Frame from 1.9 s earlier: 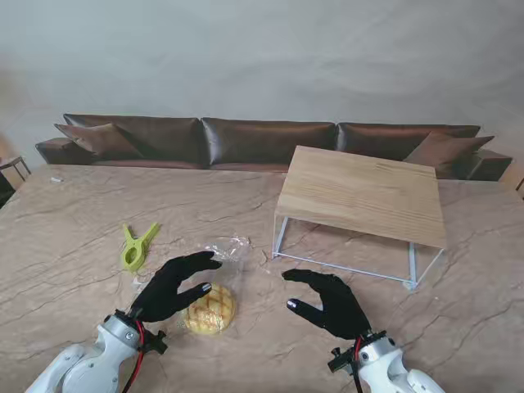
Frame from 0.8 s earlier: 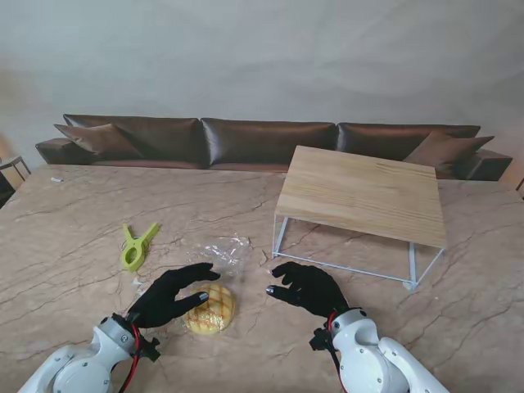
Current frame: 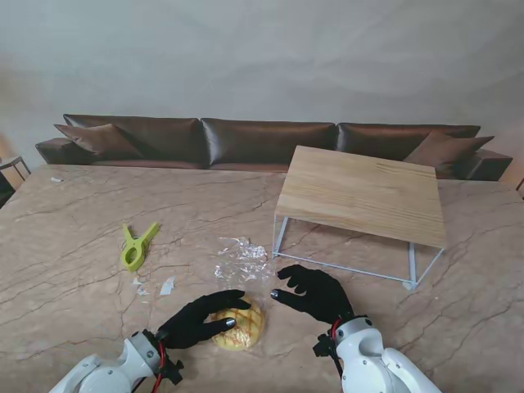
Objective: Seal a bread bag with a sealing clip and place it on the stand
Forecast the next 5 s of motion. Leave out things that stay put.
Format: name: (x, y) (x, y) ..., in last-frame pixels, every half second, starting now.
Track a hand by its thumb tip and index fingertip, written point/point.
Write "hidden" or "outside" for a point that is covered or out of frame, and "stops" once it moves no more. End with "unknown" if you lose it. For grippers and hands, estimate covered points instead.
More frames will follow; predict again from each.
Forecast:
bread in clear plastic bag: (240, 305) (247, 310) (250, 312) (252, 312) (255, 309) (253, 301) (251, 300) (252, 303) stops
left hand: (234, 322)/(250, 306) (237, 327)/(254, 309) (237, 330)/(255, 311) (236, 331)/(254, 311) (211, 302)/(222, 286) (217, 280)/(215, 248) (231, 280)/(236, 260) (236, 272)/(241, 264) (235, 271)/(239, 264) (231, 277)/(240, 272) (230, 278)/(241, 276)
right hand: (272, 293)/(278, 275) (277, 291)/(289, 281) (269, 283)/(286, 277) (271, 275)/(271, 270) (277, 271)/(273, 266) (271, 266)/(267, 261) (266, 264)/(260, 258) (272, 262)/(266, 258) (286, 265)/(275, 253) (277, 260)/(275, 241) (265, 266)/(269, 240)

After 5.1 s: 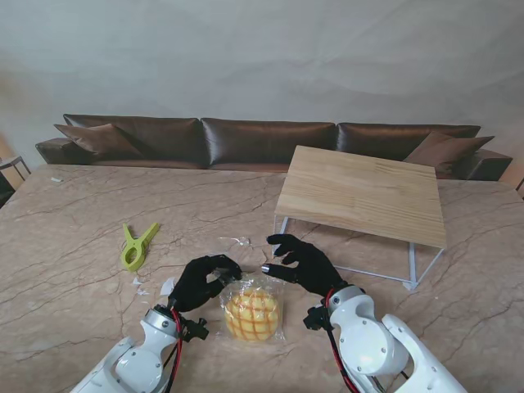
bread in clear plastic bag: (252, 306) (252, 306) (262, 289) (260, 287) (261, 287) (259, 289) (257, 291) (254, 291) (251, 292) stops
left hand: (230, 278)/(241, 276) (229, 281)/(241, 279) (227, 287)/(235, 251) (237, 281)/(240, 246) (242, 277)/(246, 267) (242, 276)/(247, 266) (227, 275)/(230, 260) (178, 259)/(183, 237) (134, 250)/(157, 229) (122, 251)/(147, 232) (125, 252)/(143, 234)
right hand: (263, 268)/(268, 240) (257, 287)/(261, 272) (274, 267)/(270, 260) (268, 271)/(262, 264) (273, 272)/(267, 264) (272, 282)/(266, 262) (268, 277)/(265, 269) (266, 277)/(262, 269) (263, 278)/(259, 271) (258, 279)/(254, 272) (255, 280)/(251, 273)

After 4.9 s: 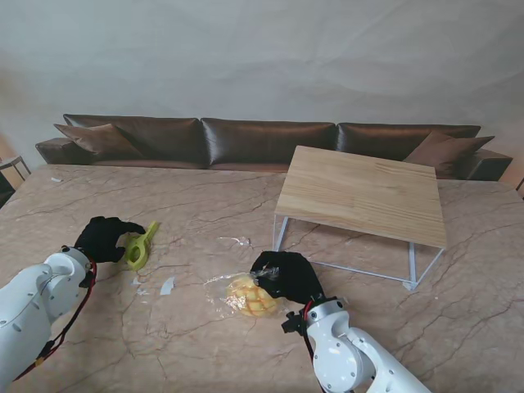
green sealing clip: (139, 246) (142, 256) (145, 259) (147, 260) (147, 260) (148, 260) (150, 260) (154, 252) (149, 253) (150, 253) (151, 258)
left hand: (124, 250)/(145, 232) (133, 267)/(135, 248) (125, 274)/(127, 249) (135, 277)/(142, 245) (143, 282)/(152, 248) (147, 280)/(157, 248) (149, 274)/(161, 249) (150, 261)/(163, 243) (151, 262)/(157, 245) (153, 263)/(158, 247) (150, 269)/(156, 250)

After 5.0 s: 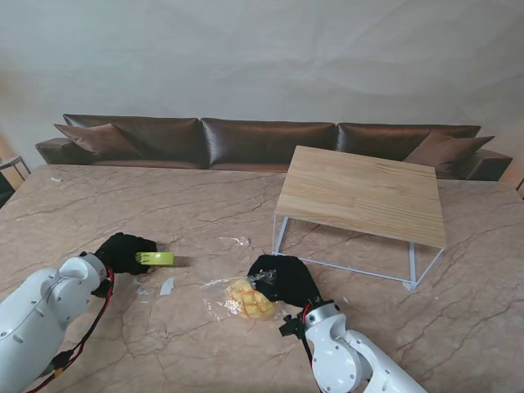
green sealing clip: (151, 258) (147, 267) (149, 251) (151, 243) (156, 244) (158, 242) (161, 243) (165, 248) (165, 247) (155, 265) (160, 259)
left hand: (150, 269)/(156, 250) (147, 282)/(147, 257) (149, 269)/(147, 244) (150, 263)/(146, 237) (153, 261)/(156, 234) (157, 259)/(157, 234) (161, 260)/(161, 234) (165, 264)/(164, 238) (165, 264)/(161, 237) (153, 280)/(152, 255) (154, 271)/(158, 247)

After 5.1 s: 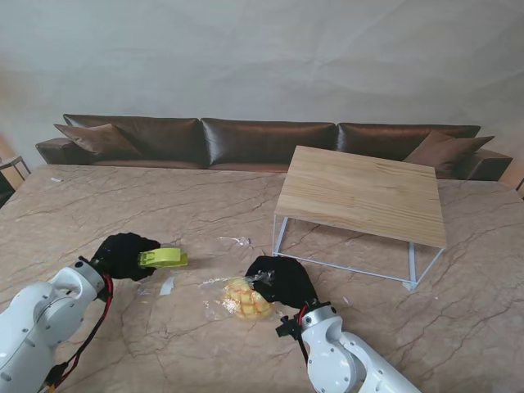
bread in clear plastic bag: (242, 296) (245, 295) (246, 293) (246, 292) (245, 291) (245, 294) (246, 297) (248, 296) (255, 288) (276, 257) (310, 213)
green sealing clip: (161, 258) (185, 248) (202, 256) (210, 260) (216, 269) (219, 273) (221, 275) (218, 270) (215, 259) (234, 222) (275, 169)
left hand: (154, 269)/(160, 246) (173, 255)/(185, 230) (185, 259)/(204, 235) (192, 260)/(213, 237) (197, 265)/(220, 244) (202, 271)/(225, 250) (205, 277)/(229, 253) (207, 283)/(225, 247) (196, 272)/(200, 229) (190, 272)/(189, 229) (189, 275)/(187, 233)
right hand: (252, 284)/(246, 277) (255, 282)/(251, 273) (256, 279)/(252, 272) (255, 278)/(251, 270) (250, 272)/(246, 264) (249, 272)/(244, 264) (248, 273)/(243, 265) (249, 274)/(244, 266) (253, 268)/(248, 260) (276, 235)/(270, 226) (317, 185)/(313, 174)

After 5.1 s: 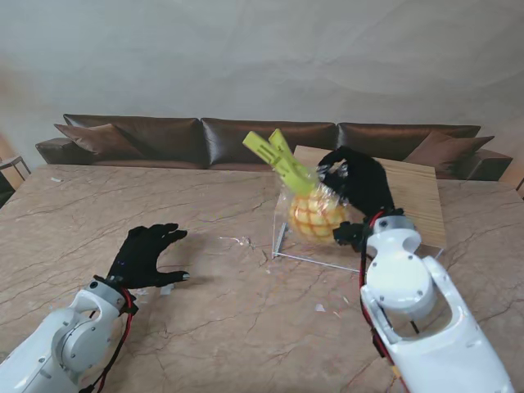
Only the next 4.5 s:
bread in clear plastic bag: (315, 207) (340, 198) (352, 203) (362, 203) stops
green sealing clip: (282, 161) (317, 150) (343, 160) (353, 160) stops
left hand: (189, 276)/(187, 233) (187, 277)/(185, 235) (188, 279)/(187, 238) (189, 279)/(189, 239) (191, 279)/(191, 240) (194, 277)/(193, 239) (196, 275)/(194, 238) (198, 275)/(197, 238) (201, 275)/(200, 238) (204, 274)/(203, 238)
right hand: (323, 178)/(319, 166) (354, 168)/(351, 157) (374, 177)/(372, 168) (385, 179)/(384, 170) (385, 177)/(388, 165) (380, 173)/(391, 158) (375, 170)/(395, 150) (345, 208)/(359, 179) (313, 248)/(321, 210) (287, 281)/(289, 236)

